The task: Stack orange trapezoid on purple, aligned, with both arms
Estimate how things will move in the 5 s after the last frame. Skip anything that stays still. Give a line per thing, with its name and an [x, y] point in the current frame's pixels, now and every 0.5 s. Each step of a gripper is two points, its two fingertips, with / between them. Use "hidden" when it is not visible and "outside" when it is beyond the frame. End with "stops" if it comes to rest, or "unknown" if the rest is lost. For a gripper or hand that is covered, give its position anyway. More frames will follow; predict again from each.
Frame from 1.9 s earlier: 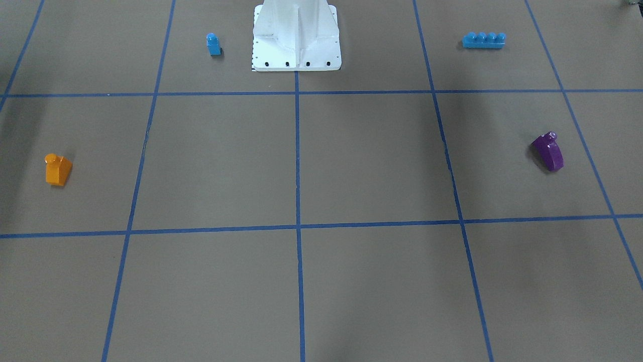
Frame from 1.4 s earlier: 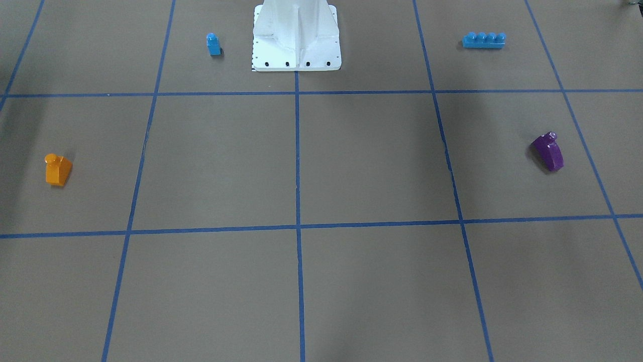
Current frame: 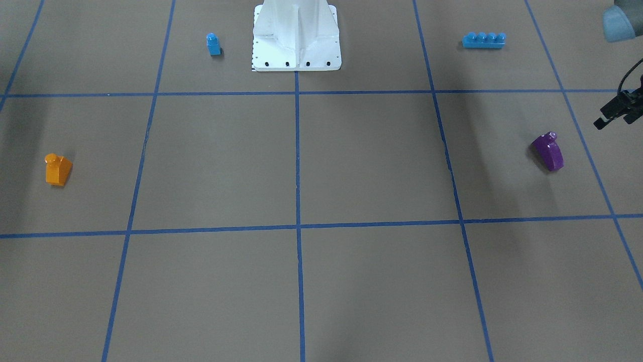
purple trapezoid block: [548, 152] [548, 152] [548, 152] [547, 152] [543, 154] [498, 161] [415, 175] [332, 189] [298, 195] stops
robot's left gripper: [608, 121]/[581, 126] [582, 129]/[553, 135] [567, 141]/[538, 146] [561, 146]/[534, 151] [548, 149]/[537, 151] [512, 159]/[499, 158] [419, 168]/[405, 164] [330, 184]/[316, 179] [303, 191]/[290, 187] stops

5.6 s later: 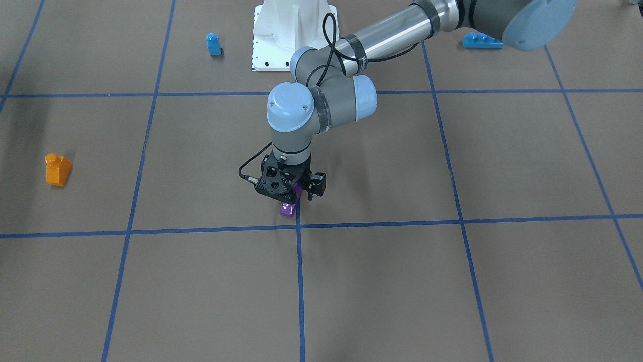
orange trapezoid block: [57, 170] [57, 170] [57, 170] [57, 170] [57, 170] [57, 170] [57, 170] [57, 170] [60, 170] [94, 172] [129, 175]
robot's left gripper: [307, 197]/[280, 187] [321, 207]/[285, 195] [359, 193]/[317, 183] [431, 178]/[386, 166] [447, 176]/[402, 164] [451, 174]/[406, 163] [451, 173]/[407, 162] [452, 173]/[407, 162] [451, 173]/[406, 162] [457, 171]/[413, 159] [497, 171]/[451, 160]
robot's right gripper: outside outside [13, 150]/outside [52, 157]/[14, 160] [69, 163]/[33, 166] [78, 163]/[43, 164] [82, 166]/[51, 167] [81, 167]/[51, 168] [75, 169]/[58, 170] [81, 170]/[67, 170] [137, 173]/[122, 172]

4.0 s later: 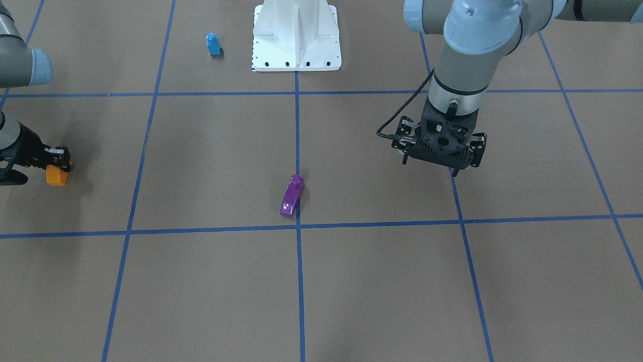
orange trapezoid block: [57, 170] [91, 172] [125, 175] [180, 175] [238, 176] [291, 176] stops
robot's left gripper: [451, 173]/[406, 162] [456, 171]/[411, 160] [492, 171]/[446, 160] [555, 168]/[508, 158] [583, 166]/[535, 156] stops
robot's right gripper: [76, 169]/[56, 170] [79, 170]/[65, 170] [129, 173]/[115, 172] [221, 165]/[207, 164] [284, 166]/[271, 162] [303, 176]/[290, 171] [305, 181]/[292, 176] stops

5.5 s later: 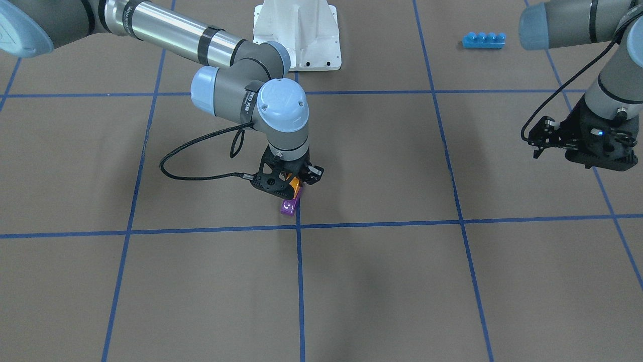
robot's left gripper: [584, 165]/[536, 155] [584, 165]/[537, 155] [583, 165]/[536, 156] [588, 166]/[540, 156] [634, 161]/[583, 150] outside/[628, 136] outside/[642, 125] outside outside outside outside
robot's right gripper: [303, 184]/[291, 180] [303, 184]/[292, 180] [306, 186]/[289, 180] [311, 195]/[275, 182] [214, 202]/[175, 195] [26, 203]/outside outside outside outside outside outside

